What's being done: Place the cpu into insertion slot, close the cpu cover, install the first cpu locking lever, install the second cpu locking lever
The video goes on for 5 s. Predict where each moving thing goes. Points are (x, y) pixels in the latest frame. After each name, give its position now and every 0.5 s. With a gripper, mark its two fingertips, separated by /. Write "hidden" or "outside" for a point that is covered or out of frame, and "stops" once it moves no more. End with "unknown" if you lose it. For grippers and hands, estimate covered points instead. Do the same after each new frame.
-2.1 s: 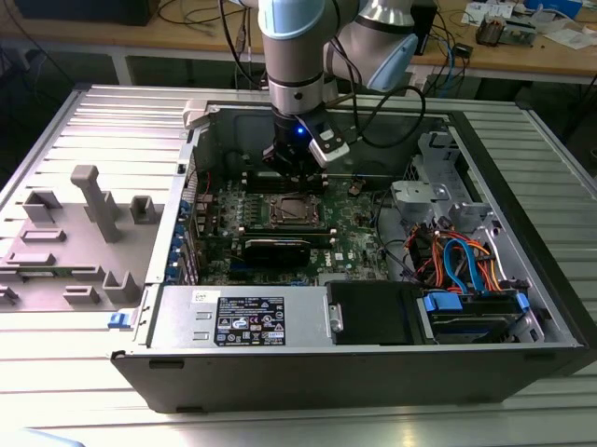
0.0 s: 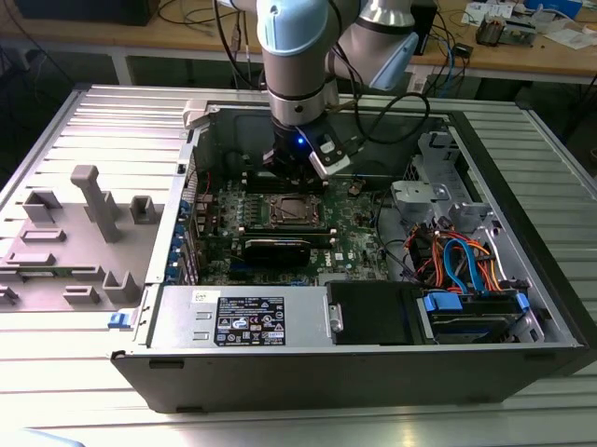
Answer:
gripper: (304, 191)/(304, 191) (304, 191)/(304, 191) (304, 188)/(304, 188) (304, 187)/(304, 187) (304, 189)/(304, 189) (304, 187)/(304, 187) (304, 187)/(304, 187) (304, 187)/(304, 187) (304, 186)/(304, 186) (304, 184)/(304, 184) (304, 179)/(304, 179)

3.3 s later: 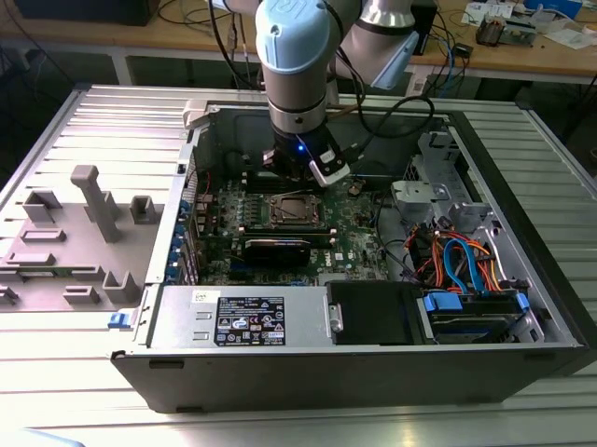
gripper: (304, 187)/(304, 187) (304, 186)/(303, 186) (304, 185)/(304, 185) (304, 181)/(304, 181) (305, 176)/(304, 176) (305, 172)/(304, 172) (303, 172)/(303, 172) (301, 175)/(301, 175) (301, 177)/(300, 177) (303, 180)/(302, 180) (305, 183)/(304, 183)

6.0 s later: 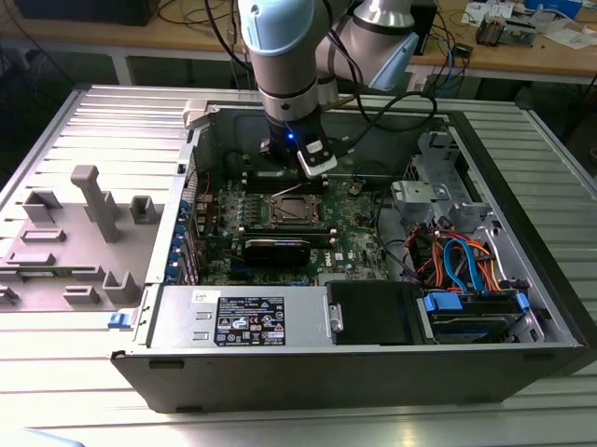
gripper: (304, 180)/(304, 180) (304, 182)/(304, 182) (305, 184)/(304, 184) (305, 187)/(304, 187) (306, 188)/(305, 188) (306, 190)/(306, 190) (306, 192)/(306, 192) (307, 191)/(306, 191) (309, 192)/(309, 192) stops

